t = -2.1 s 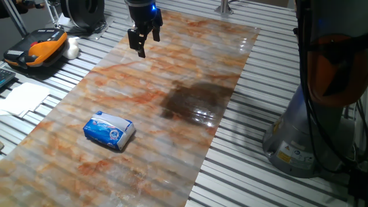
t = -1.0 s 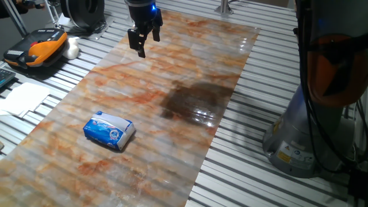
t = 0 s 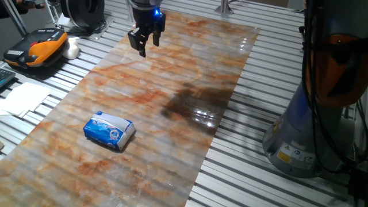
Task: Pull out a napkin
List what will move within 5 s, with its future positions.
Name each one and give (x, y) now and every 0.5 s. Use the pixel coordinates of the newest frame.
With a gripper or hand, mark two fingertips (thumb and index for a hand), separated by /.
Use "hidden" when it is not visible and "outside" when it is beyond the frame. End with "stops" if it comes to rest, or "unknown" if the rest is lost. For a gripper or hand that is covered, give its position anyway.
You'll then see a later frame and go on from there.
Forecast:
operator's hand: (38, 6)/(44, 6) (38, 6)/(44, 6) (38, 6)/(44, 6) (37, 6)/(44, 6) (36, 6)/(43, 6) (35, 7)/(41, 7) (33, 8)/(39, 9) (32, 9)/(38, 11) (31, 10)/(37, 15) (29, 10)/(35, 18) (28, 9)/(32, 19)
gripper: (143, 55)/(156, 45) (147, 53)/(153, 49) (150, 51)/(150, 51) (150, 51)/(150, 51) (148, 52)/(148, 52) (146, 53)/(146, 53) (143, 58)/(143, 58) (140, 65)/(140, 65) (134, 72)/(134, 72) (128, 81)/(128, 81) (121, 84)/(121, 84)

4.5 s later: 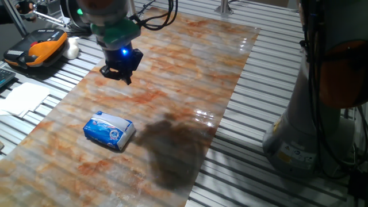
operator's hand: (29, 10)/(35, 18) (28, 9)/(32, 19) (26, 9)/(30, 20) (26, 9)/(30, 20) (26, 9)/(30, 20) (26, 9)/(30, 20) (26, 9)/(30, 20) (26, 9)/(30, 19) (27, 9)/(32, 18) (32, 8)/(41, 13) (37, 5)/(47, 9)
gripper: (128, 81)/(128, 81) (121, 84)/(121, 84) (117, 84)/(117, 84) stops

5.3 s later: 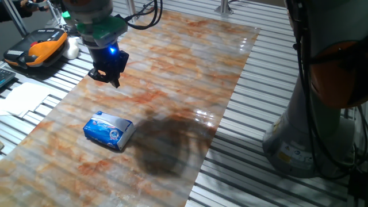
operator's hand: (37, 5)/(47, 9) (37, 5)/(47, 9) (37, 5)/(46, 9) (34, 6)/(43, 11) (30, 8)/(39, 13) (26, 9)/(36, 14) (25, 9)/(33, 15) (25, 9)/(33, 15) (25, 9)/(33, 15) outside outside
gripper: (116, 85)/(116, 85) (116, 85)/(116, 85) (116, 85)/(116, 85) (112, 88)/(112, 88) (105, 94)/(105, 94) (106, 99)/(106, 99) (106, 101)/(106, 101) (106, 101)/(106, 101) (106, 102)/(106, 102) (106, 103)/(106, 102) (103, 107)/(110, 101)

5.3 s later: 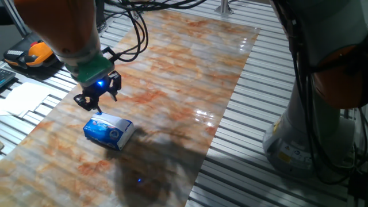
gripper: (99, 110)/(114, 100) (99, 113)/(117, 101) (100, 116)/(118, 104) (101, 118)/(119, 106) (102, 118)/(118, 107) (104, 118)/(116, 109) (102, 118)/(118, 108) (98, 119)/(120, 105) stops

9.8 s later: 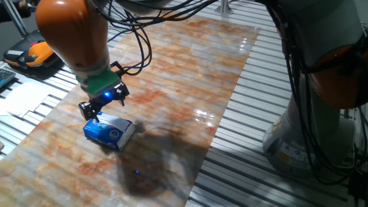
gripper: (97, 119)/(121, 105) (100, 118)/(119, 107) (98, 119)/(121, 105) (97, 119)/(121, 105) (96, 121)/(120, 108) (99, 122)/(117, 112) (99, 123)/(117, 112) (101, 123)/(116, 114) (105, 121)/(112, 117) stops

